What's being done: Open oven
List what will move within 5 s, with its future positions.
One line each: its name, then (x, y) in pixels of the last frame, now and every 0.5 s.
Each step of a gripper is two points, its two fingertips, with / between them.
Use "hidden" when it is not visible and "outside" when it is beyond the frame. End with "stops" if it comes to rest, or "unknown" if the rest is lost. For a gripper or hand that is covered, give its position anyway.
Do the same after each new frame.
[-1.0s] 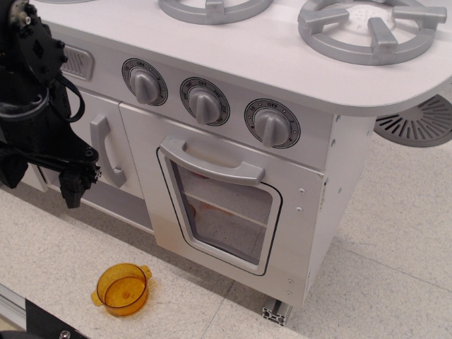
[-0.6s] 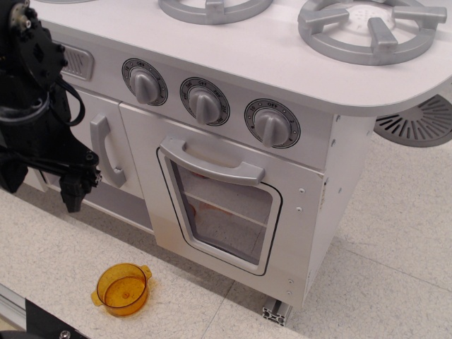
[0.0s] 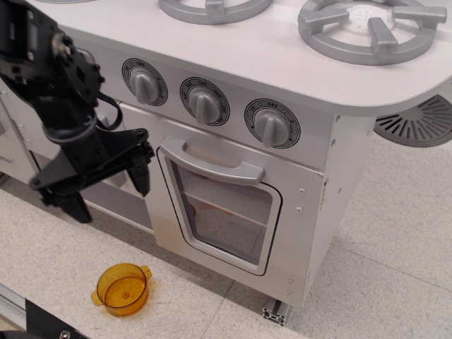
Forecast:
white oven door with window and handle: (224, 206) (224, 206) (224, 206) (224, 206) (218, 215) (215, 220) (215, 220) (215, 220) (215, 220) (213, 235) (210, 258)
black robot gripper: (86, 222)/(145, 196) (133, 205)/(177, 169) (164, 193)/(197, 151) (169, 194)/(199, 153) (156, 210)/(191, 172) (119, 197)/(165, 169) (88, 157)/(147, 143) (82, 142)/(136, 132) (81, 139)/(132, 129) (73, 160)/(130, 157) (50, 188)/(114, 193)

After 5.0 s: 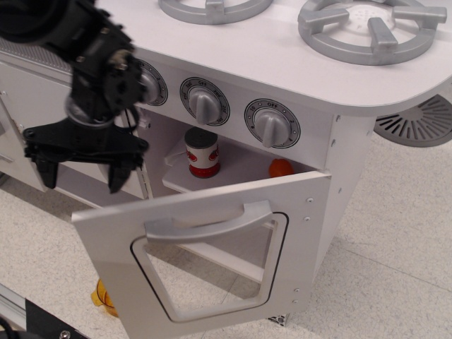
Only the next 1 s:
white oven door with window and handle: (210, 258) (218, 279) (228, 295)
black robot gripper: (50, 188)/(114, 193) (100, 233)/(161, 223) (143, 286)/(203, 252)

